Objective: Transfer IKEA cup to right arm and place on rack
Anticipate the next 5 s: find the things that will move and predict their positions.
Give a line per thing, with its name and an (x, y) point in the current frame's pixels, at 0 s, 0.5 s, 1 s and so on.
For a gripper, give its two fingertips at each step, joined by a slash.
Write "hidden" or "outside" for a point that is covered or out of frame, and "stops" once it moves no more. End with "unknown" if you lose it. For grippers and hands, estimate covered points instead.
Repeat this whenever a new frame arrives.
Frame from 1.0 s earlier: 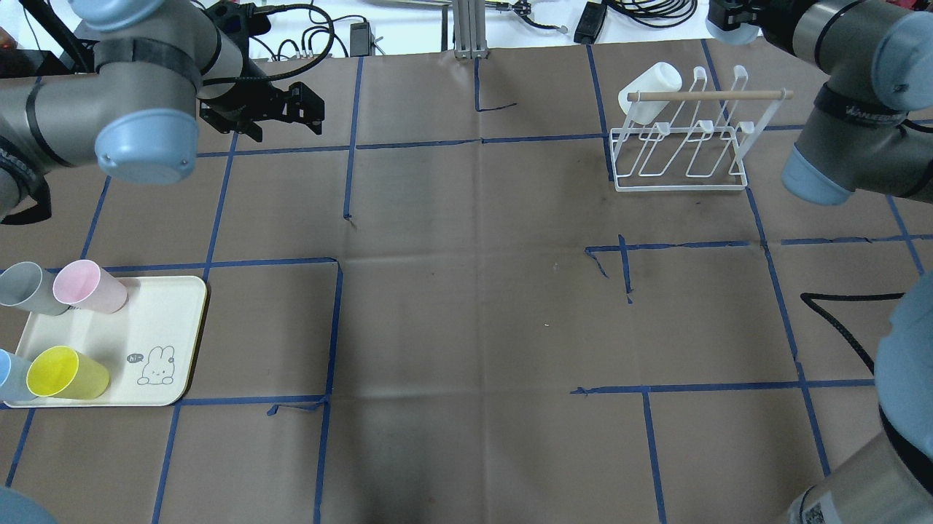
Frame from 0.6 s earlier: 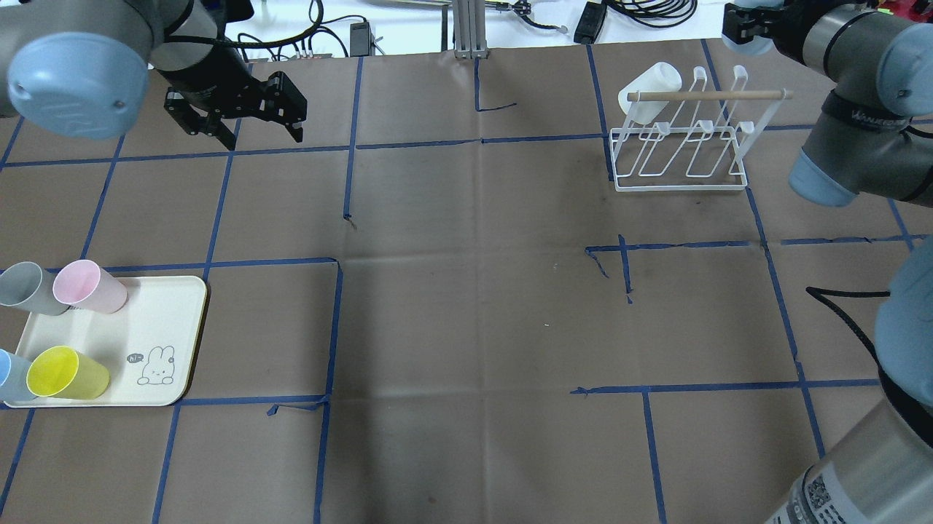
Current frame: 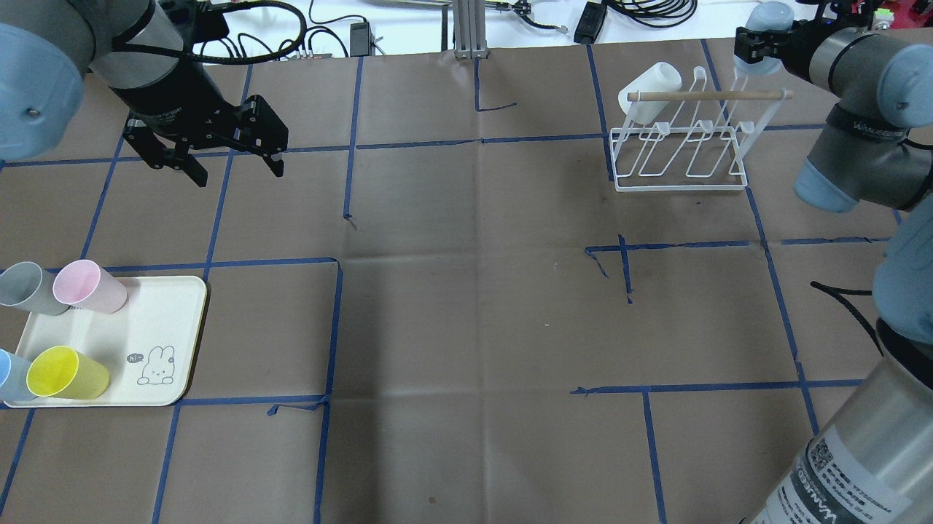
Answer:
light blue cup: (762, 39) (756, 47) (749, 56) (738, 71) (727, 87) (725, 90) (725, 90) (725, 90) (725, 90) (725, 90) hidden
robot's right gripper: (741, 30)/(781, 22) (734, 40)/(773, 32) (729, 50)/(767, 42) (726, 50)/(776, 40) (725, 46)/(779, 34) (732, 18)/(790, 5) (712, 38)/(771, 29) (673, 91)/(738, 89) (662, 147)/(736, 146) (668, 195)/(747, 195) (651, 213)/(731, 215)

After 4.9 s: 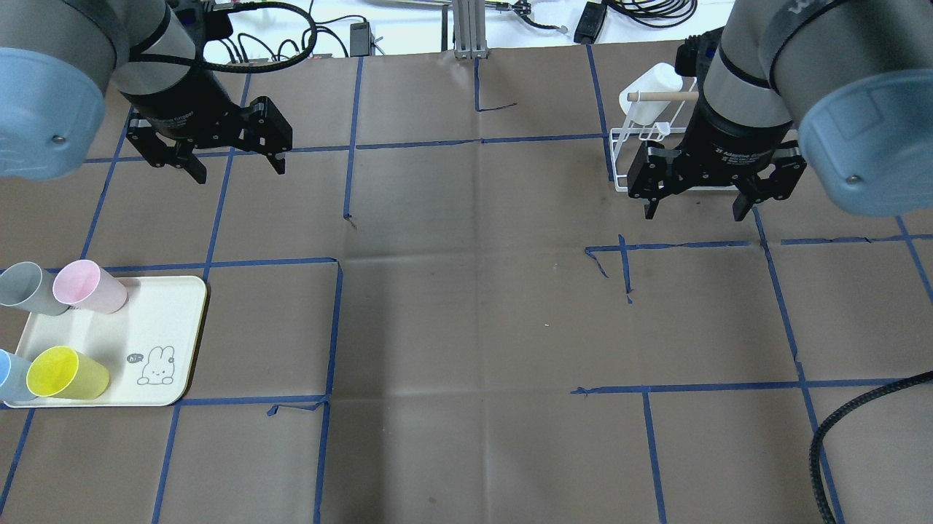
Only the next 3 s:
robot's right gripper: (653, 214)/(733, 216) (634, 205)/(712, 209) (630, 184)/(706, 186) stops

